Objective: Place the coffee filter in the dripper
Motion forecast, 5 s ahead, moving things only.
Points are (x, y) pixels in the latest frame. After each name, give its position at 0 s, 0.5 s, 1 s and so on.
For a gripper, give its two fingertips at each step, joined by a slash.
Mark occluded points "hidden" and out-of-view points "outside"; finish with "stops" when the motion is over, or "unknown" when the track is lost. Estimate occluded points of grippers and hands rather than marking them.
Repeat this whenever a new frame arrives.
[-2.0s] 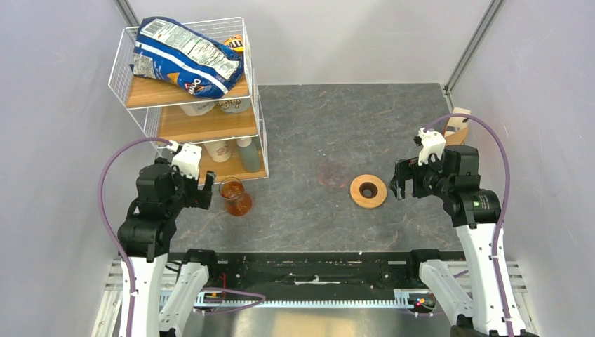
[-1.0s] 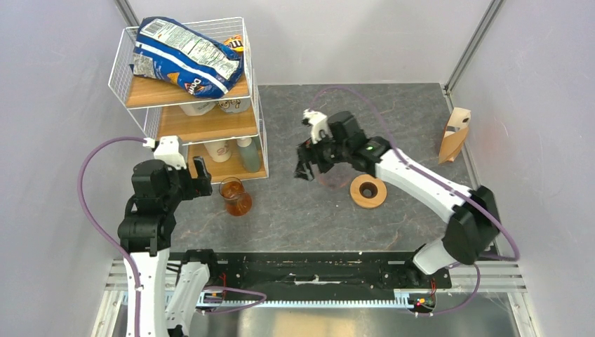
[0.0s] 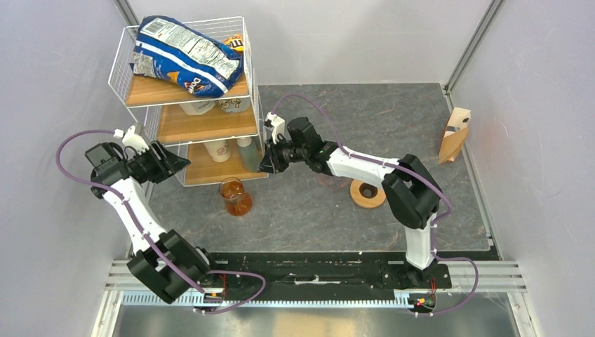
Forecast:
white wire shelf rack with snacks and cups: (192, 99) (190, 95) (190, 94) (186, 88) (183, 82) (184, 75) (186, 67) (193, 70) (194, 73) (193, 71) (191, 67)
robot's left gripper: (181, 166)/(189, 161) (176, 160)/(183, 156) (174, 157)/(181, 153) (172, 154)/(179, 150) (172, 150)/(179, 146) (173, 137)/(180, 133) (173, 130)/(182, 126) (174, 133)/(189, 130) (181, 148)/(192, 146) (178, 130)/(182, 128) (177, 131)/(185, 129)
robot's right gripper: (258, 169)/(260, 168) (255, 162)/(256, 161) (255, 164)/(257, 163) (255, 159)/(259, 158) (254, 145)/(258, 145) (251, 135)/(255, 135) (251, 129)/(256, 129) (255, 123)/(263, 118) (269, 144)/(279, 136) (276, 145)/(285, 137) (282, 148)/(293, 140)

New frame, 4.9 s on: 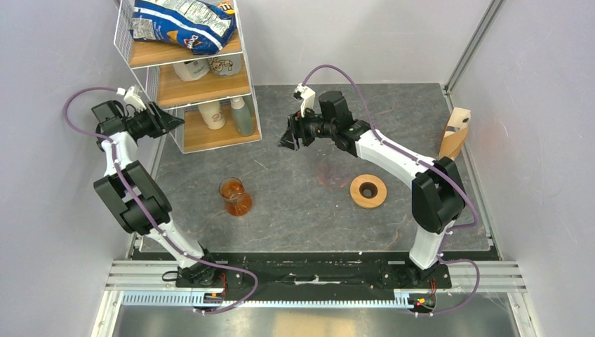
amber glass carafe: (235, 196) (235, 196) (235, 196) (239, 196) (247, 195) (261, 191) (282, 190) (293, 190) stops
robot's left gripper: (177, 123)/(183, 121) (183, 157)/(196, 162) (211, 205)/(217, 219) (228, 194)/(232, 209) (237, 191)/(242, 204) (251, 187)/(257, 199) (268, 187)/(274, 199) (281, 192)/(289, 203) (267, 180)/(279, 193) (249, 171)/(267, 181) (247, 171)/(266, 180)
robot's right gripper: (279, 144)/(289, 136) (295, 161)/(307, 147) (321, 176)/(335, 157) (338, 183)/(353, 166) (345, 177)/(361, 161) (346, 175)/(362, 160) (347, 175)/(363, 160) (350, 173)/(367, 160) (356, 164)/(374, 160) (348, 163)/(363, 165) (345, 169)/(353, 170)

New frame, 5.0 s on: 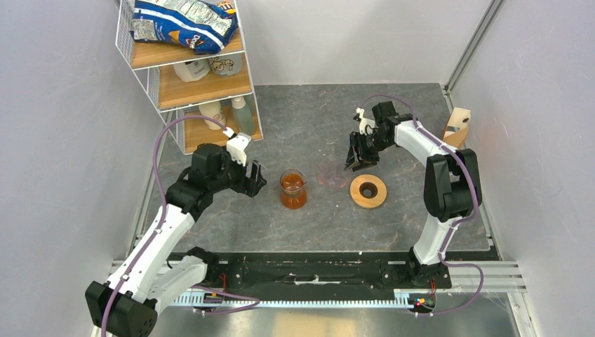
wooden dripper ring: (368, 191) (368, 191) (368, 191) (368, 191) (370, 189) (386, 166) (348, 158) (331, 155) (326, 149) (312, 124) (306, 146)
robot's left gripper: (247, 171)/(266, 181) (248, 171)/(266, 180) (251, 172)/(269, 182) (252, 173)/(269, 183) (253, 173)/(270, 183) (253, 173)/(270, 183) (251, 170)/(268, 181) (253, 169)/(269, 177) (254, 167)/(271, 174) (259, 162)/(274, 169) (267, 149)/(272, 148)
robot's right gripper: (345, 169)/(353, 170) (345, 169)/(359, 170) (381, 172)/(392, 175) (379, 183)/(387, 187) (379, 187)/(380, 188) (398, 173)/(399, 174) (365, 154)/(365, 154) (346, 155)/(346, 155) (346, 140)/(346, 141) (331, 124)/(331, 125) (327, 141)/(326, 142)

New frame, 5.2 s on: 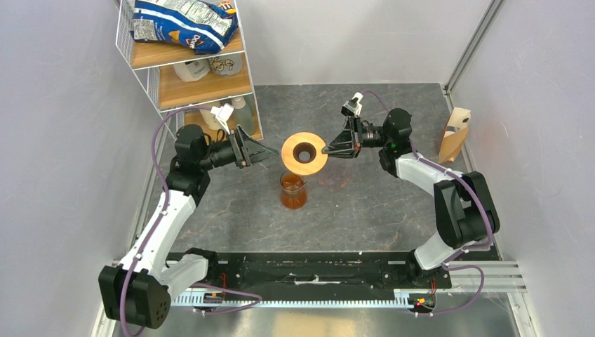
wooden dripper ring: (304, 154) (302, 160) (298, 164) (296, 169) (292, 174) stops
robot's left gripper: (273, 154)/(278, 152) (281, 161)/(286, 159) (283, 169)/(283, 168) (280, 172)/(280, 172) (277, 176)/(277, 176) (276, 177)/(276, 177) (276, 178)/(277, 177) (272, 184)/(276, 180) (271, 184)/(275, 180) (276, 183)/(278, 182) (277, 184)/(279, 182)
robot's right gripper: (322, 152)/(322, 153) (319, 159)/(319, 160) (316, 163)/(316, 164) (311, 169)/(313, 171) (309, 174)/(311, 176) stops

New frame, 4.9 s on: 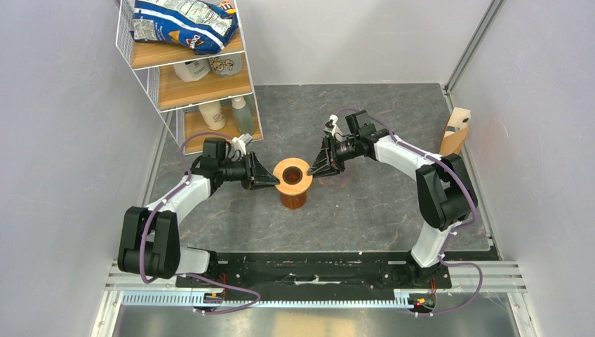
robot's left gripper: (277, 183)/(279, 182) (275, 182)/(277, 180) (274, 181)/(276, 179) (274, 180)/(276, 179) (272, 180)/(274, 178) (269, 182)/(273, 178) (269, 182)/(273, 178) (269, 181)/(273, 178) (252, 175)/(259, 168) (242, 165)/(252, 163) (241, 165)/(251, 163)
robot's right gripper: (308, 174)/(311, 176) (308, 174)/(312, 177) (306, 176)/(309, 179) (305, 176)/(308, 179) (303, 176)/(306, 179) (302, 176)/(308, 181) (307, 174)/(312, 177) (306, 176)/(309, 178) (325, 159)/(332, 164) (350, 165)/(362, 167) (343, 174)/(351, 174)

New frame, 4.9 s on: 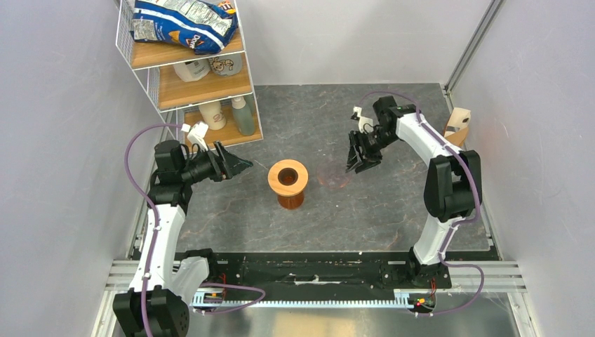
clear pink dripper cone: (334, 172) (336, 176) (334, 141) (312, 154) (296, 165) (290, 166) stops
robot's left gripper: (241, 165)/(251, 163) (241, 165)/(252, 163) (240, 164)/(251, 162) (238, 163)/(249, 162) (239, 163)/(250, 162) (258, 142)/(270, 150) (265, 151)/(275, 159) (273, 153)/(277, 156) stops
robot's right gripper: (346, 171)/(355, 172) (348, 176)/(348, 176) (348, 138)/(348, 138) (319, 160)/(319, 160) (311, 161)/(311, 161) (304, 161)/(304, 161) (306, 161)/(306, 161) (305, 162)/(305, 162) (302, 160)/(315, 153) (323, 145)/(342, 137) (327, 141)/(343, 135)

